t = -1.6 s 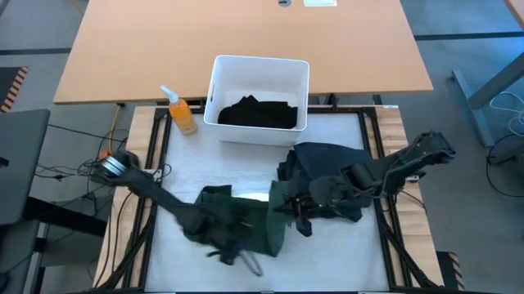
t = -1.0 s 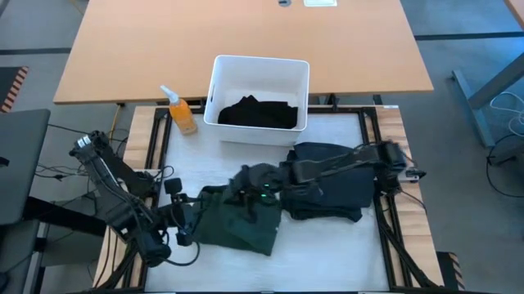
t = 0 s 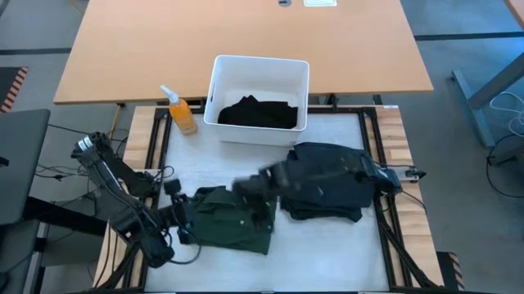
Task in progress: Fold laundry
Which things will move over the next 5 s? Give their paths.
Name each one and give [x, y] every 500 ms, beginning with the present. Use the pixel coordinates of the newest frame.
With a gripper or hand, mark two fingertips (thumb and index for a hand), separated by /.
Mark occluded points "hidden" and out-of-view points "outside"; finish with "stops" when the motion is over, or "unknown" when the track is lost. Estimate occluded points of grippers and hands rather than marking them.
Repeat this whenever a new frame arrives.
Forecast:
robot's left gripper: [204, 198]/[206, 206] [230, 205]/[229, 212] [223, 201]/[223, 208] [215, 196]/[215, 196] [188, 176]/[188, 176] [188, 170]/[188, 170] [185, 171]/[185, 174] [181, 163]/[182, 172] [192, 158]/[195, 167] [185, 150]/[188, 158] [192, 159]/[195, 169]
robot's right gripper: [254, 223]/[253, 210] [256, 247]/[255, 238] [251, 239]/[251, 238] stops

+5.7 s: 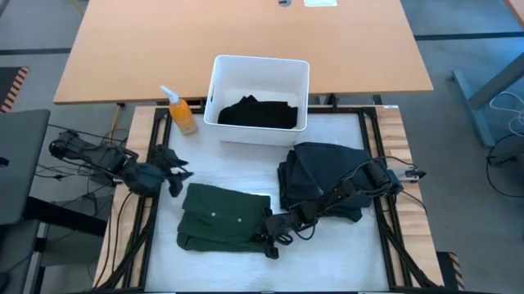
green button-up shirt: [224, 219] [224, 219] [222, 219] [221, 221] [221, 222] [222, 222] [222, 223] [222, 224] [223, 224] [229, 229] [245, 232]
robot's left gripper: [189, 163]/[193, 173] [211, 213]/[209, 224] [201, 212]/[203, 223] [202, 222]/[202, 233] [215, 219]/[215, 232] [227, 224]/[230, 235] [229, 228]/[231, 239] [228, 229]/[230, 241] [229, 228]/[231, 240] [229, 228]/[231, 240] [244, 231]/[246, 243]
robot's right gripper: [251, 241]/[251, 240] [250, 239]/[250, 238] [248, 238]/[248, 237] [264, 231]/[265, 230] [265, 234]/[270, 227] [268, 227]/[274, 221] [261, 233]/[267, 230] [266, 239]/[272, 234] [264, 242]/[272, 238] [260, 236]/[265, 233] [285, 228]/[286, 227]

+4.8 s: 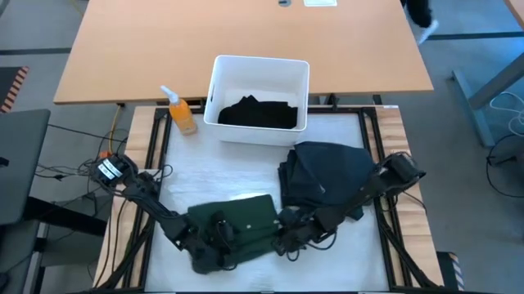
green button-up shirt: [234, 232] [251, 234] [253, 235] [254, 235] [255, 234] [255, 234] [255, 234] [255, 234] [254, 234] [249, 230] [239, 237]
robot's left gripper: [240, 232]/[242, 244] [251, 244]/[250, 257] [254, 242]/[253, 256] [263, 252]/[260, 266] [281, 261]/[279, 274] [289, 250]/[289, 263] [287, 248]/[288, 261] [279, 247]/[280, 260] [275, 246]/[276, 258] [263, 243]/[263, 244] [251, 259]/[251, 260]
robot's right gripper: [274, 232]/[275, 231] [290, 236]/[292, 233] [303, 262]/[303, 250] [319, 272]/[310, 263] [311, 259]/[304, 253] [317, 266]/[311, 260] [326, 272]/[321, 265] [325, 272]/[320, 264] [321, 269]/[317, 261] [321, 269]/[317, 261] [301, 267]/[296, 261]

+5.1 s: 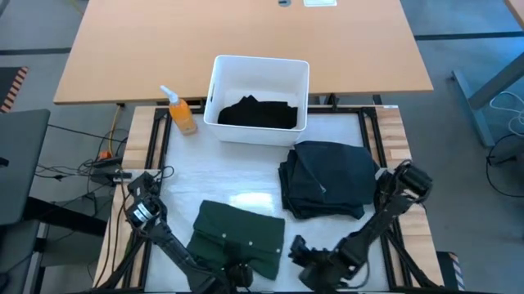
green button-up shirt: [237, 239] [240, 238] [243, 236] [246, 234] [265, 219] [280, 199] [302, 173] [328, 158] [333, 163] [335, 166] [335, 167]
robot's left gripper: [249, 262]/[249, 262] [247, 267]/[247, 267] [248, 266]/[248, 266] [246, 253]/[248, 263] [234, 246]/[238, 258] [226, 246]/[230, 258] [223, 245]/[227, 256] [229, 240]/[234, 251] [239, 241]/[242, 253] [241, 244]/[244, 256] [292, 204]/[294, 215]
robot's right gripper: [293, 262]/[289, 257] [282, 250]/[274, 242] [271, 249]/[266, 243] [282, 244]/[281, 243] [290, 236]/[290, 235] [282, 195]/[282, 195] [310, 166]/[310, 166] [359, 154]/[359, 154] [368, 170]/[375, 169] [368, 149]/[373, 148] [355, 162]/[358, 159]

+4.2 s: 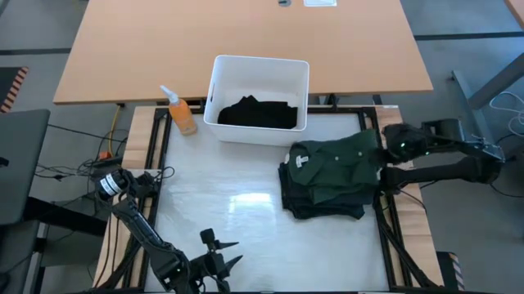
robot's left gripper: [240, 243]/[243, 255] [257, 238]/[260, 250] [305, 191]/[306, 202] [331, 171]/[331, 181] [327, 172]/[326, 181] [319, 174]/[319, 176] [315, 184]/[315, 184] [310, 186]/[310, 186] [305, 185]/[305, 186] [294, 170]/[292, 179] [272, 102]/[274, 113]
robot's right gripper: [368, 162]/[373, 161] [363, 155]/[367, 153] [355, 164]/[359, 161] [363, 173]/[367, 170] [363, 176]/[367, 172] [363, 176]/[367, 172] [364, 179]/[367, 175] [371, 190]/[372, 186] [361, 191]/[361, 189] [340, 147]/[341, 145] [341, 147]/[342, 145]

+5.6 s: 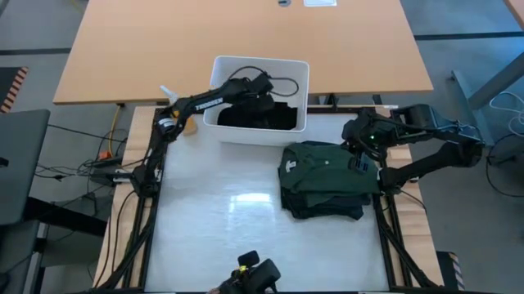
black garment: [257, 116] [256, 115] [262, 100] [258, 145] [252, 197] [243, 210] [229, 223] [223, 226] [221, 227] [229, 232] [232, 239]
human hand: [221, 292]/[219, 288] [227, 287]/[229, 277] outside outside outside outside outside outside outside outside outside
robot's left gripper: [259, 116]/[262, 123] [254, 122]/[254, 124] [265, 80]/[265, 80] [223, 155]/[223, 155] [228, 234]/[228, 234] [210, 255]/[210, 255] [180, 275]/[180, 276] [179, 271]/[179, 274] [178, 267]/[176, 274] [191, 258]/[188, 266] [237, 260]/[233, 269]
robot's right gripper: [340, 149]/[341, 146] [340, 148]/[341, 146] [340, 148]/[341, 146] [332, 150]/[333, 148] [324, 181]/[324, 178] [289, 209]/[289, 207] [242, 205]/[243, 201] [237, 193]/[237, 180] [246, 190]/[246, 189] [253, 255]/[253, 254] [256, 270]/[256, 269]

